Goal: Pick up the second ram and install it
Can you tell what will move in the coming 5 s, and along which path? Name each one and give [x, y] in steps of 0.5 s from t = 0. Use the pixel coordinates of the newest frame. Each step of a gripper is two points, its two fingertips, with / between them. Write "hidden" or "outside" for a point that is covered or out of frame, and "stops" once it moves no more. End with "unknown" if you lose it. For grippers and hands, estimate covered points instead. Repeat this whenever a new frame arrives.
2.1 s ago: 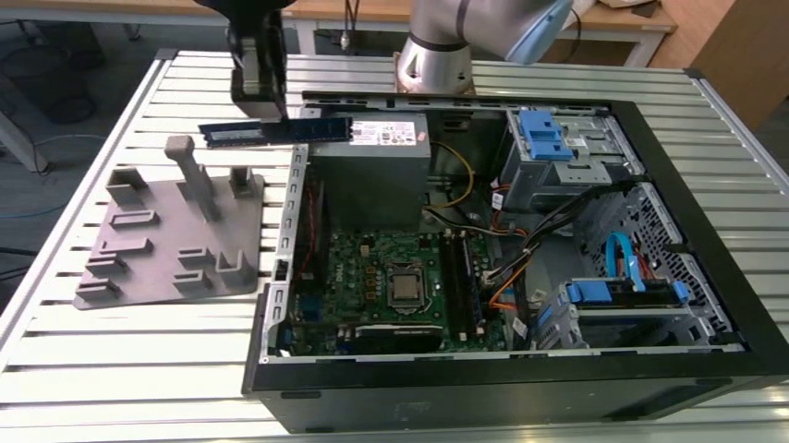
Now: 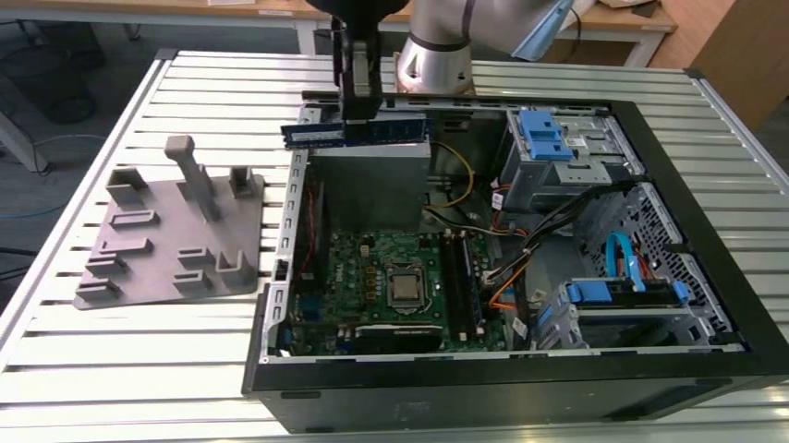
blue RAM stick: [355, 133] [371, 134] [387, 135] [404, 136] [417, 137] [418, 137] [420, 139] [422, 142] [424, 144] [425, 146] [429, 157]
gripper: [356, 135]/[356, 138] [376, 136]/[377, 139] [395, 136]/[396, 139] [407, 137]/[408, 140] [416, 138]/[417, 141] [416, 138]/[417, 141] [419, 140]/[419, 143] [422, 145]/[422, 148] [422, 146]/[423, 149] [424, 150]/[424, 153] [426, 160]/[426, 164]

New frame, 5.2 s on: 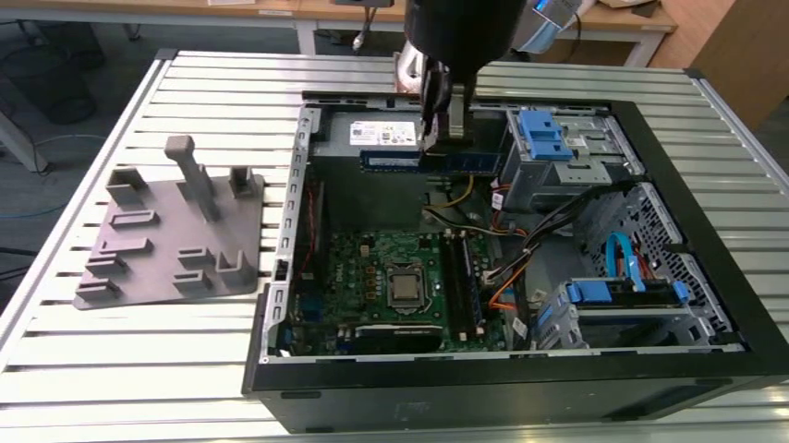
blue RAM stick: [430, 161] [432, 170] [432, 176] [432, 181] [430, 186] [429, 189] [428, 193] [428, 197] [428, 200] [427, 203] [426, 206]
gripper: [429, 164]/[429, 167] [431, 172]/[432, 175] [431, 178]/[431, 181] [430, 183]/[430, 186] [429, 187]/[429, 190] [428, 191]/[429, 194] [428, 194]/[428, 198] [427, 198]/[427, 201] [426, 202]/[427, 205] [426, 205]/[426, 209] [425, 209]/[426, 212]

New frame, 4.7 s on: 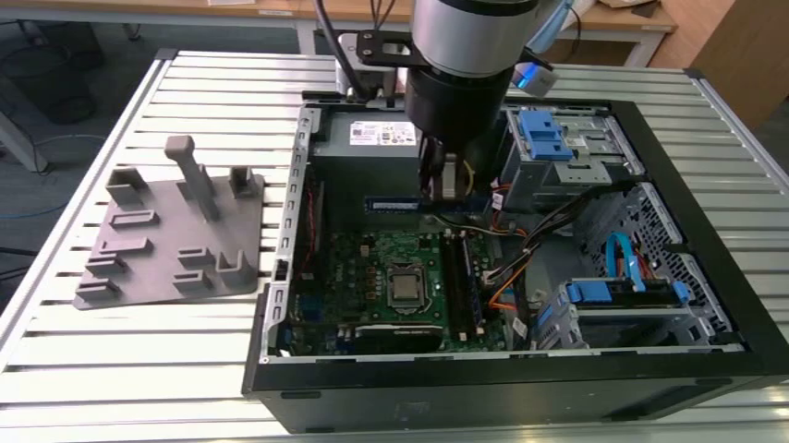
blue RAM stick: [427, 204] [426, 208] [425, 211] [424, 215] [424, 218] [423, 221] [423, 225] [422, 229] [423, 234] [429, 239] [435, 245]
gripper: [426, 207]/[426, 210] [425, 210]/[425, 213] [425, 213]/[425, 216] [424, 215]/[424, 219] [424, 219]/[424, 222] [423, 223]/[423, 226] [422, 226]/[423, 229] [422, 230]/[422, 233] [424, 235]/[424, 239] [437, 240]/[437, 243] [438, 249]/[438, 253]

